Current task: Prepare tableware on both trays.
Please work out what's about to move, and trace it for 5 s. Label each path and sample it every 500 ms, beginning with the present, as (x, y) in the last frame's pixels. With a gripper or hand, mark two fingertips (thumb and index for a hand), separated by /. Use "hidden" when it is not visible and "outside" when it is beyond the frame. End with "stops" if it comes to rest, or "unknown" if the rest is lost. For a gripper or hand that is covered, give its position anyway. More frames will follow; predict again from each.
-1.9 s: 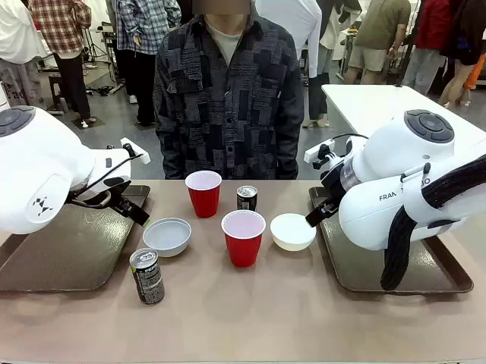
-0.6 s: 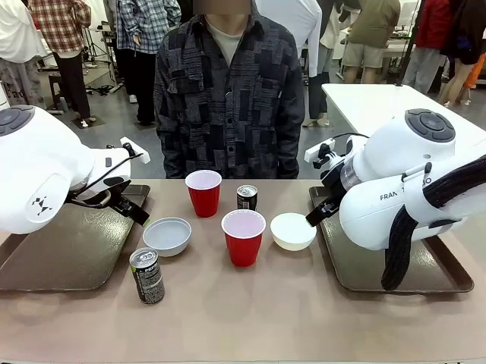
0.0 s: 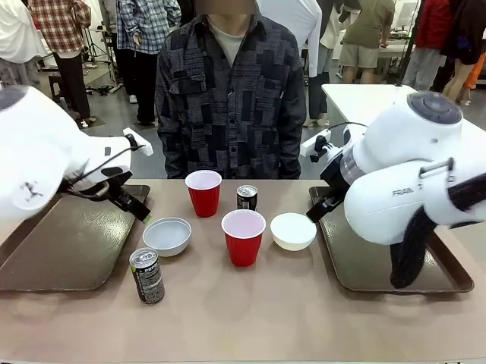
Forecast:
hand on the right: outside outside outside outside outside outside outside outside (254, 170)/(254, 176) (244, 180)/(257, 190) (236, 197)/(252, 203)
robot's left gripper: (147, 220)/(122, 203) (109, 222)/(85, 199) (96, 225)/(72, 201) (66, 206)/(46, 209) (14, 187)/outside outside outside outside outside outside (55, 177)/(26, 188)
robot's right gripper: (335, 197)/(310, 217) (377, 200)/(350, 226) (386, 203)/(358, 230) (414, 207)/(390, 207) (449, 228)/(441, 206) (471, 233)/(470, 208) stops

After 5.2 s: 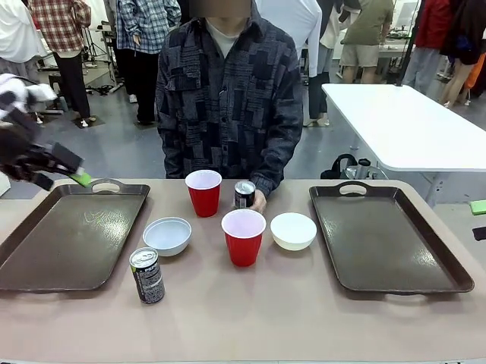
black soda can: (245, 200) (229, 108) (232, 97) (304, 144) (315, 161) (325, 178) (334, 191) stops
light gray bowl: (167, 237) (167, 237) (167, 237) (167, 237) (167, 237) (167, 237) (168, 236) (168, 233) (161, 224) (141, 204) (100, 186)
hand on the right: (234, 203)/(250, 208) (214, 105)/(219, 119) (217, 96)/(220, 102) (289, 134)/(299, 141) outside outside outside outside outside outside outside
robot's left gripper: (91, 187)/(58, 190) (130, 224)/(93, 219) (130, 225)/(94, 220) (141, 223)/(106, 217) (159, 231)/(128, 224) (161, 238)/(138, 233) (153, 238)/(146, 236) (150, 233)/(148, 232) (147, 229)/(145, 229) (124, 208)/(122, 208) (80, 190)/(78, 191)

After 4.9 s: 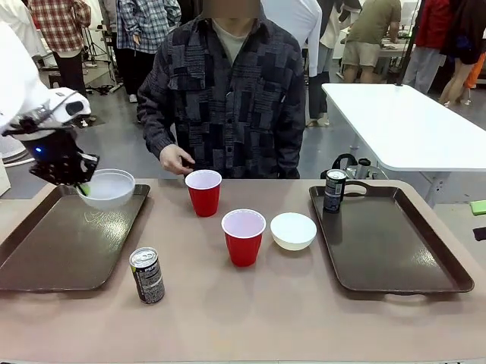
light gray bowl: (106, 190) (75, 171) (80, 174) (36, 224) (1, 233) (39, 231) (77, 228) (76, 233) (74, 238) (73, 243) (73, 243)
red plastic cup: (204, 193) (204, 193) (194, 190) (109, 190) (78, 198) stops
hand on the left: (194, 162)/(192, 171) (213, 188)/(191, 199) (205, 185)/(184, 196) (130, 190)/(91, 194) (102, 203)/(65, 202) outside outside outside outside outside outside
robot's left gripper: (88, 194)/(86, 194) (55, 178)/(53, 178) (60, 180)/(58, 180) (6, 229)/(4, 229) outside (19, 227)/(17, 227) (60, 232)/(58, 232) (68, 239)/(48, 240) (69, 238)/(49, 239) (70, 231)/(37, 231) (70, 229)/(36, 229)

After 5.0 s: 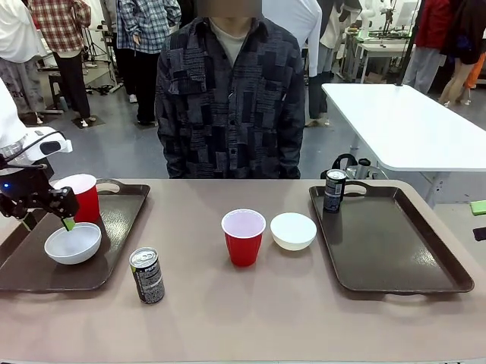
red plastic cup: (244, 237) (244, 237) (244, 237) (244, 237) (238, 231) (223, 198) (221, 172) (228, 151) (235, 130) (287, 171) (340, 212)
hand on the right: outside (278, 182)/(283, 191) (267, 155)/(265, 165) (243, 191)/(270, 213) (228, 208)/(255, 239) (220, 185)/(237, 218) (220, 164)/(231, 193) (226, 145)/(233, 166) (232, 125)/(235, 140) (282, 165)/(294, 180) (333, 204)/(353, 220)
robot's left gripper: (70, 229)/(36, 229) (71, 229)/(37, 229) (68, 222)/(36, 225) (32, 183)/(9, 202) (8, 157)/(5, 187) outside outside stops
robot's right gripper: (475, 235)/(472, 210) (475, 235)/(472, 210) (480, 236)/(476, 211) outside/(471, 204) (434, 214)/(407, 201) (384, 220)/(350, 214) (353, 230)/(317, 230) (357, 227)/(320, 226) (323, 221)/(288, 217) (345, 227)/(309, 236) (380, 225)/(343, 243)

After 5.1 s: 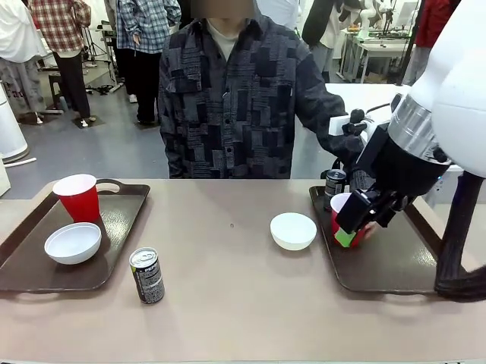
black soda can: (147, 275) (147, 275) (147, 275) (147, 275) (147, 275) (147, 275) (147, 275) (147, 275) (147, 275) (147, 275) (169, 229)
hand on the left: outside outside outside outside outside outside outside outside (182, 182)/(175, 192) (167, 251)/(137, 263) (176, 213)/(157, 233)
robot's right gripper: (380, 224)/(343, 241) (373, 221)/(336, 233) (343, 217)/(305, 223) (336, 216)/(297, 222) (336, 221)/(297, 224) (325, 234)/(286, 236) (303, 223)/(267, 220) (301, 226)/(265, 223) (274, 241)/(257, 241) (274, 239)/(260, 239) (271, 235)/(269, 235)

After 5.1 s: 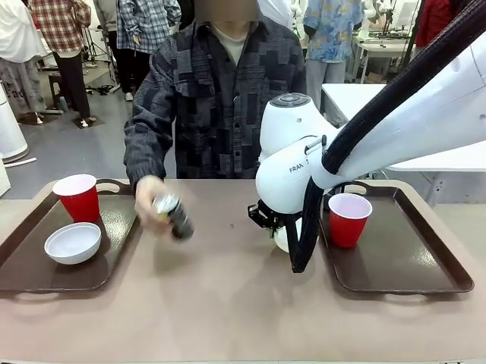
white bowl: (295, 234) (322, 233) (348, 231) (385, 227) (413, 221) (409, 229) (406, 235) (409, 235) stops
black soda can: (174, 217) (191, 157) (209, 96) (159, 152) (115, 195) stops
hand on the left: (179, 200)/(163, 222) (193, 138)/(194, 159) (207, 77)/(226, 96) (162, 131)/(157, 145) (126, 185)/(100, 184) (158, 182)/(142, 187) (183, 180)/(175, 190) outside outside outside outside
robot's right gripper: (273, 235)/(272, 235) (290, 231)/(288, 232) (316, 230)/(314, 230) (364, 227)/(362, 227) (384, 223)/(382, 224) (381, 231)/(379, 232) (380, 238)/(378, 239) (382, 234)/(380, 234) (387, 234)/(385, 234) (395, 233)/(377, 232) (398, 234)/(370, 232)

